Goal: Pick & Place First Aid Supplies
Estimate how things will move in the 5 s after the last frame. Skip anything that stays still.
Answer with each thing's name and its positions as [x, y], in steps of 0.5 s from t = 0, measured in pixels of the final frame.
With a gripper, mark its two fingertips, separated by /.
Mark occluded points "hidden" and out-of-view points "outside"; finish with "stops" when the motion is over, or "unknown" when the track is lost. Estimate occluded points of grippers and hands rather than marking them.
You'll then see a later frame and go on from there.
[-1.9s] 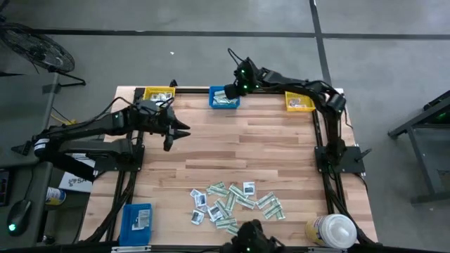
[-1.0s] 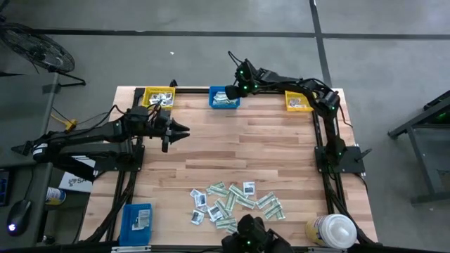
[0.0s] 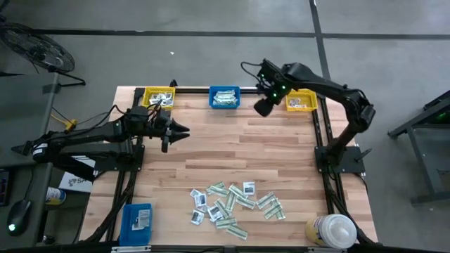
robot's left gripper: [189, 130]/[189, 135] [189, 131]/[189, 135] [197, 151]/[197, 155] [215, 173]/[215, 178] [237, 183]/[237, 183] [245, 193]/[245, 193] stops
robot's right gripper: [262, 111]/[266, 107] [266, 133]/[269, 130] [265, 166]/[268, 163] [263, 175]/[267, 173] [264, 173]/[268, 171] [262, 178]/[266, 177] [257, 183]/[260, 182] [258, 186]/[262, 184] [258, 187]/[262, 185] [253, 188]/[257, 187] [254, 186]/[255, 186]

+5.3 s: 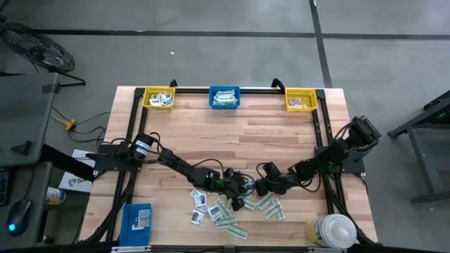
white square wipe packet: [250, 186] [251, 173] [252, 159] [248, 134] [243, 113] [236, 109] [230, 110] [230, 110] [223, 105] [189, 94] [168, 94]
robot's left gripper: [244, 191]/[244, 192] [236, 177]/[236, 178] [228, 145]/[229, 147] [229, 125]/[231, 131] [229, 106]/[228, 111] [229, 106]/[227, 112] [229, 105]/[228, 111] [228, 108]/[228, 108] [225, 104]/[225, 104] [190, 92]/[190, 92] [161, 90]/[161, 90]
robot's right gripper: [254, 185]/[255, 185] [256, 180]/[256, 180] [255, 163]/[255, 163] [249, 135]/[249, 135] [246, 113]/[246, 113] [237, 115]/[237, 115] [233, 113]/[233, 113] [232, 113]/[233, 113] [235, 112]/[239, 107] [247, 104]/[253, 99] [249, 100]/[255, 94]

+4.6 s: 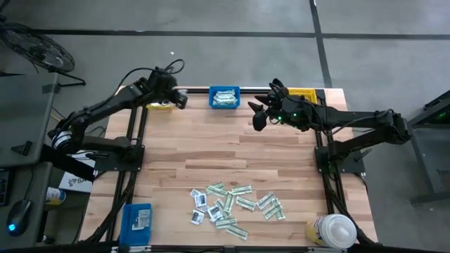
white square wipe packet: [181, 92] [165, 94] [168, 96] [167, 96] [166, 97] stops
robot's left gripper: [181, 93]/[181, 93] [160, 90]/[160, 90] [168, 94]/[168, 94] [163, 95]/[163, 95] [158, 95]/[161, 96] [158, 93]/[163, 94] [168, 89]/[173, 90] [186, 101]/[189, 104] [203, 129]/[205, 133] [207, 156]/[210, 161] [211, 162]/[214, 166]
robot's right gripper: [248, 103]/[254, 98] [249, 99]/[256, 94] [250, 102]/[257, 97] [250, 103]/[257, 98] [251, 105]/[257, 100] [253, 112]/[259, 107] [254, 122]/[259, 117] [257, 148]/[262, 143] [269, 174]/[274, 170] [275, 192]/[278, 186] [275, 194]/[279, 189]

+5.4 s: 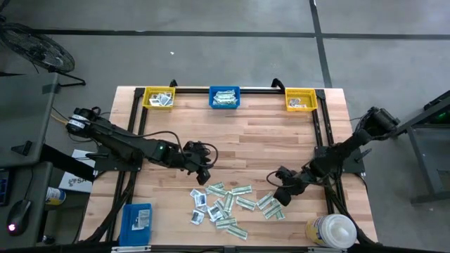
green-printed wrapped bandage: [266, 200] [265, 202] [264, 203] [264, 203] [262, 197] [257, 180] [252, 164] [247, 153] [246, 154] [244, 156] [242, 153]
robot's left gripper: [211, 161]/[214, 165] [211, 161]/[213, 165] [211, 161]/[213, 166] [210, 161]/[212, 166] [210, 161]/[212, 166] [211, 162]/[213, 167] [227, 157]/[229, 162] [232, 154]/[233, 163] stops
robot's right gripper: [274, 198]/[277, 194] [271, 199]/[274, 194] [267, 201]/[271, 197] [271, 198]/[272, 197] [270, 195]/[270, 195] [272, 184]/[272, 184] [260, 162]/[260, 162] [255, 151]/[255, 151] [252, 148]/[252, 148] [253, 155]/[253, 155] [250, 151]/[250, 151]

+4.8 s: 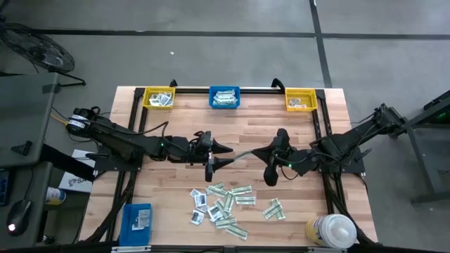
green-printed wrapped bandage: [244, 155] [240, 151] [238, 147] [235, 133] [226, 108] [226, 92] [224, 88] [224, 92] stops
robot's left gripper: [233, 150]/[234, 160] [233, 150]/[234, 159] [234, 151]/[234, 152] [232, 140]/[232, 140] [220, 108]/[220, 108] [223, 96]/[223, 96] [222, 91]/[222, 91] [220, 94]/[222, 94] [211, 87]/[215, 88] [214, 98]/[218, 100] [219, 121]/[222, 126]
robot's right gripper: [252, 153]/[252, 153] [249, 150]/[249, 150] [247, 148]/[247, 148] [255, 135]/[257, 130] [270, 109]/[276, 103] [273, 99]/[280, 94] [276, 92]/[283, 88] [274, 94]/[281, 90] [269, 106]/[275, 102] [266, 137]/[270, 134] [268, 171]/[271, 169]

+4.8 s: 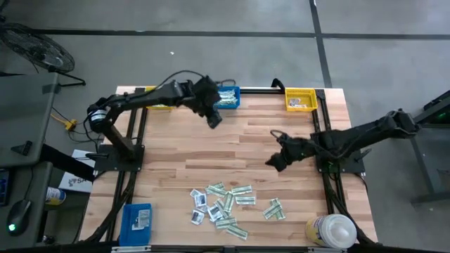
green-printed wrapped bandage: [272, 210] [272, 210] [272, 210] [272, 211] [272, 211] [272, 212] [268, 209] [250, 188] [240, 159] [232, 129] [224, 99]
robot's left gripper: [217, 113]/[220, 117] [222, 138]/[224, 144] [218, 152]/[221, 159] [203, 152]/[206, 160] [195, 153]/[197, 161] [192, 153]/[194, 161] [189, 152]/[191, 160] [178, 139]/[181, 147] [176, 141]/[178, 148] [177, 130]/[180, 136] [174, 126]/[179, 131]
robot's right gripper: [265, 164]/[269, 161] [272, 185]/[276, 182] [276, 206]/[281, 203] [279, 211]/[284, 207] [278, 211]/[284, 207] [281, 210]/[281, 209] [276, 208]/[276, 208] [262, 186]/[262, 186] [243, 125]/[243, 125] [234, 95]/[234, 95] [230, 94]/[230, 94]

